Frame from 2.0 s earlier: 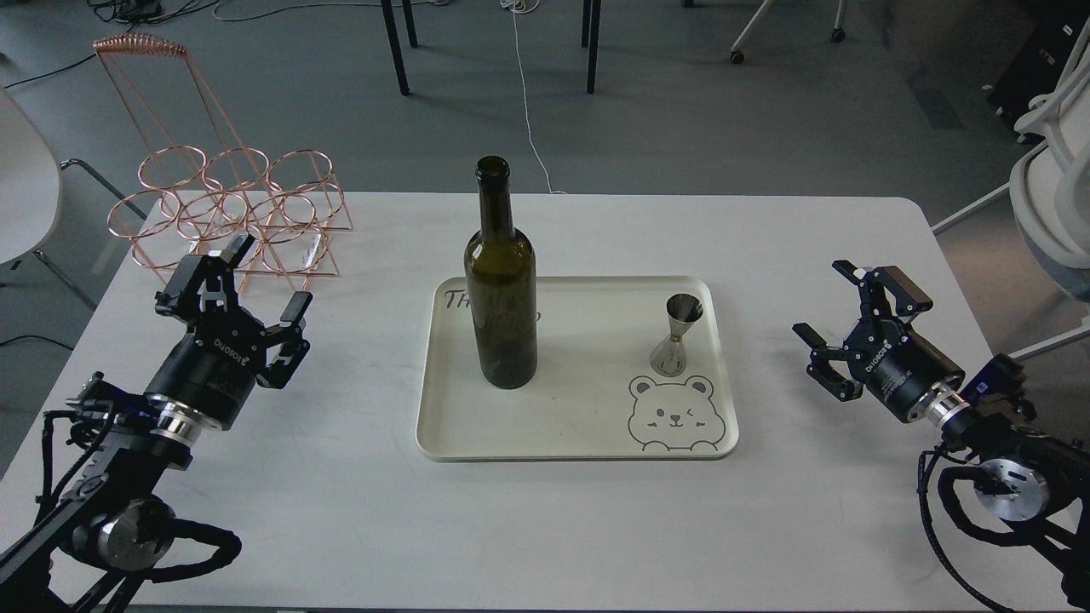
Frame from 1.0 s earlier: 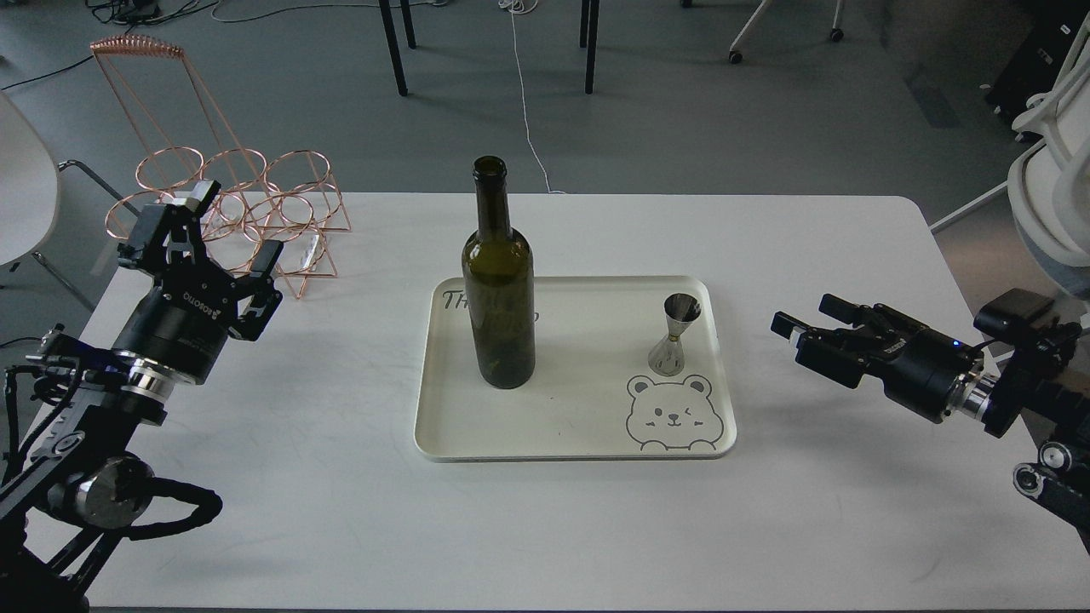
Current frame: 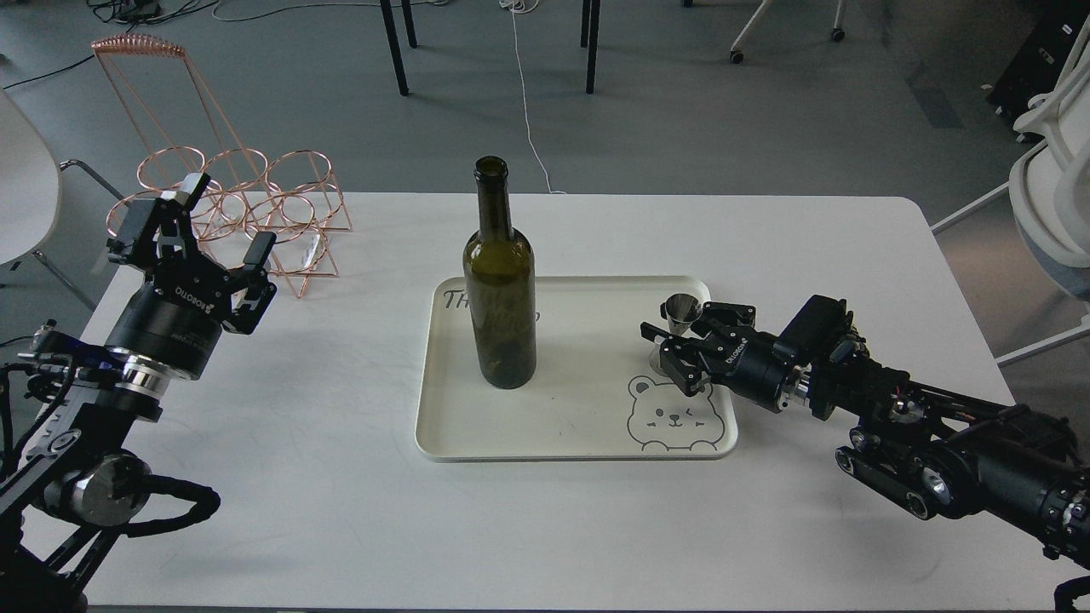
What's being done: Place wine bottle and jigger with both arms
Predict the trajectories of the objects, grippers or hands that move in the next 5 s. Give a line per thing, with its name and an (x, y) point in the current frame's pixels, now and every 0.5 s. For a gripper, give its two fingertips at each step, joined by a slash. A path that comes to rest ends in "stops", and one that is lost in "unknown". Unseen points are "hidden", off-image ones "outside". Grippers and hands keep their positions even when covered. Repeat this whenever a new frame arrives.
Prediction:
steel jigger: (676, 335) (776, 299) (846, 307) (849, 313) (840, 316) stops
robot's left gripper: (199, 175)/(266, 228) (200, 174)/(267, 227) (203, 170)/(271, 224) (204, 169)/(272, 223) (203, 168)/(272, 222) (203, 163)/(272, 217) (181, 146)/(251, 204) (299, 199)/(297, 227) (416, 230)/(368, 180) (512, 226)/(469, 177) (527, 200)/(522, 195)
robot's right gripper: (649, 324)/(652, 322) (715, 256)/(718, 254) (827, 278)/(830, 277) (823, 288)/(839, 285) (811, 295)/(848, 287) (852, 336)/(905, 323) (872, 264)/(900, 289) (826, 208)/(795, 275) (815, 241)/(785, 306) stops

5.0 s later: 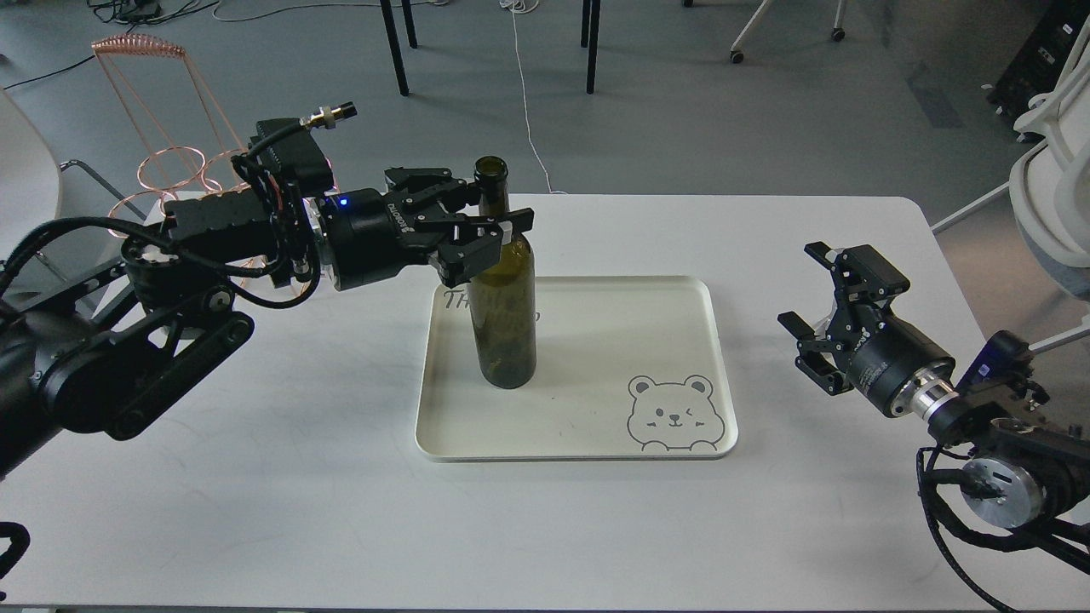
dark green wine bottle: (501, 288) (477, 220) (339, 129) (246, 114) (238, 119) (246, 136) (262, 161) (276, 181) (274, 191) (265, 192) (262, 192)
robot's left gripper: (527, 200)/(522, 195) (480, 82)/(475, 77) outside outside outside (227, 11)/(218, 7) (262, 51)/(249, 46) (292, 84)/(268, 75) (297, 98)/(245, 79) (273, 96)/(210, 76) (231, 138)/(179, 134)

